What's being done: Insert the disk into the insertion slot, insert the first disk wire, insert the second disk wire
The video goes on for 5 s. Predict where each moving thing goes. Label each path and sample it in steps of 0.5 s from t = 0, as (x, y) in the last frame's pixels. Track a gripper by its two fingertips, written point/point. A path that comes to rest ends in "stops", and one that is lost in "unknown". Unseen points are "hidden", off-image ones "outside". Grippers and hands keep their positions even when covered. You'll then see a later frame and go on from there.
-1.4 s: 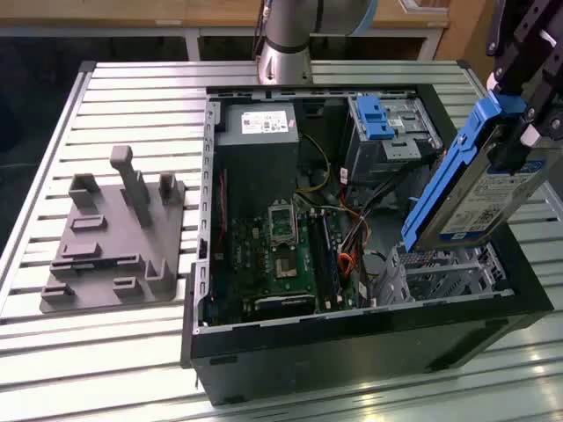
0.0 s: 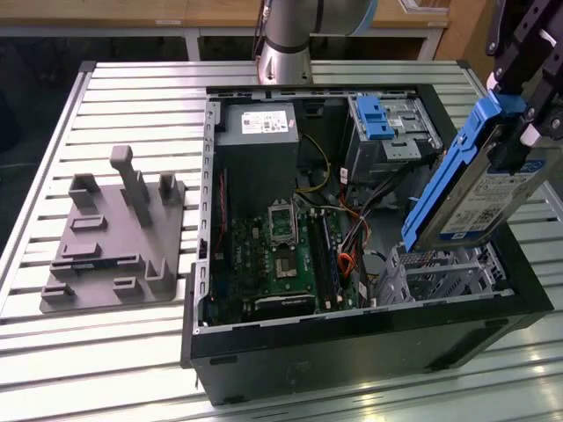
hard disk in blue caddy: (488, 175) (487, 171) (485, 166) (484, 163) (487, 162) (489, 161) (492, 161) (493, 161) stops
gripper: (476, 125)/(493, 145) (474, 122)/(491, 143) (471, 117)/(487, 139) (470, 115)/(486, 137) (470, 115)/(486, 137) (474, 115)/(490, 136) (476, 114)/(492, 136) (478, 114)/(494, 135) stops

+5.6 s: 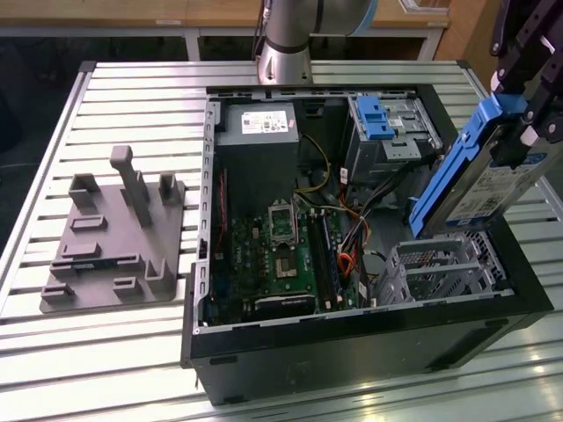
hard disk in blue caddy: (494, 166) (493, 169) (492, 172) (491, 174) (489, 176) (487, 179) (486, 182) (483, 185) (481, 188) (480, 191) (478, 194)
gripper: (480, 119)/(496, 140) (479, 121)/(495, 143) (479, 124)/(495, 146) (478, 127)/(494, 148) (477, 129)/(492, 150) (476, 131)/(491, 152) (475, 134)/(489, 155) (473, 137)/(487, 158) (472, 140)/(486, 161) (470, 143)/(484, 164) (469, 146)/(483, 166)

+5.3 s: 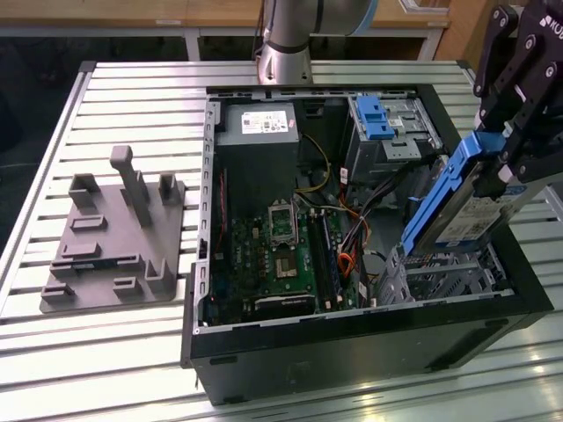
hard disk in blue caddy: (477, 195) (475, 199) (473, 202) (471, 205) (469, 207) (467, 210) (466, 212) (463, 217) (459, 222) (455, 228) (436, 254)
gripper: (468, 148)/(482, 168) (467, 151)/(481, 171) (466, 154)/(479, 175) (464, 157)/(478, 178) (463, 160)/(476, 181) (461, 162)/(474, 182) (459, 165)/(472, 185) (457, 169)/(470, 189) (454, 174)/(467, 194) (451, 181)/(463, 200) (448, 184)/(462, 206)

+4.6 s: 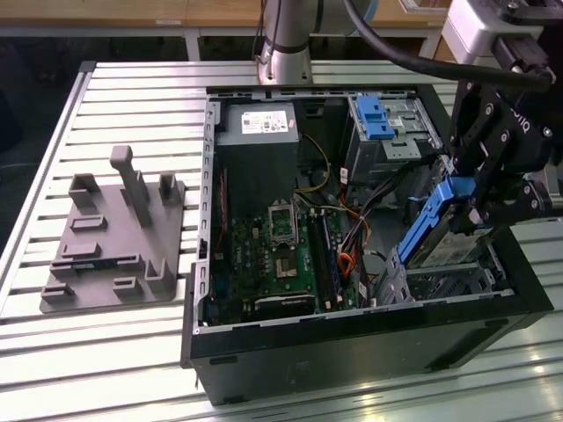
hard disk in blue caddy: (454, 229) (432, 260) (423, 273) stops
gripper: (450, 182)/(463, 201) (446, 182)/(463, 208) (445, 179)/(466, 211) (445, 179)/(466, 211) (445, 179)/(466, 211) (445, 179)/(466, 211) (447, 183)/(469, 215) (450, 188)/(473, 218) (441, 177)/(464, 204) (440, 167)/(463, 193) (456, 164)/(479, 190)

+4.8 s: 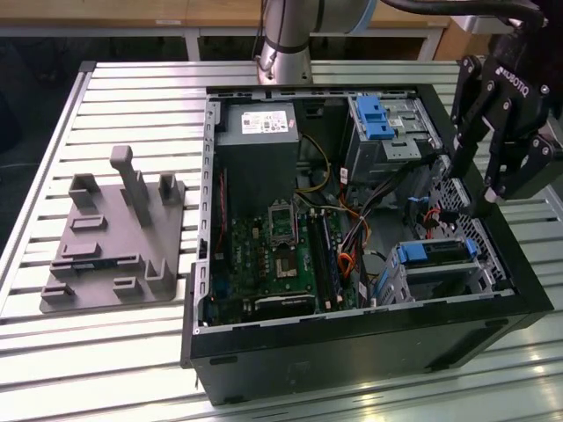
gripper: (450, 165)/(472, 191) (461, 163)/(485, 189) (466, 167)/(489, 192) (469, 169)/(493, 193) (472, 171)/(496, 195) (470, 175)/(492, 198) (467, 176)/(487, 199) (463, 175)/(483, 197) (461, 178)/(482, 199) (457, 175)/(478, 196) (453, 173)/(466, 187)

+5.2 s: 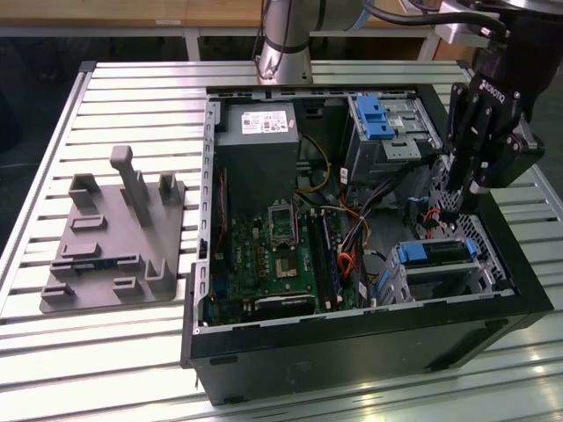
gripper: (453, 174)/(467, 188) (452, 177)/(466, 190) (452, 178)/(465, 191) (451, 180)/(465, 193) (451, 183)/(464, 196) (451, 185)/(464, 198) (450, 186)/(463, 199) (449, 187)/(462, 201) (449, 189)/(461, 202) (450, 192)/(457, 199) (449, 192)/(456, 199)

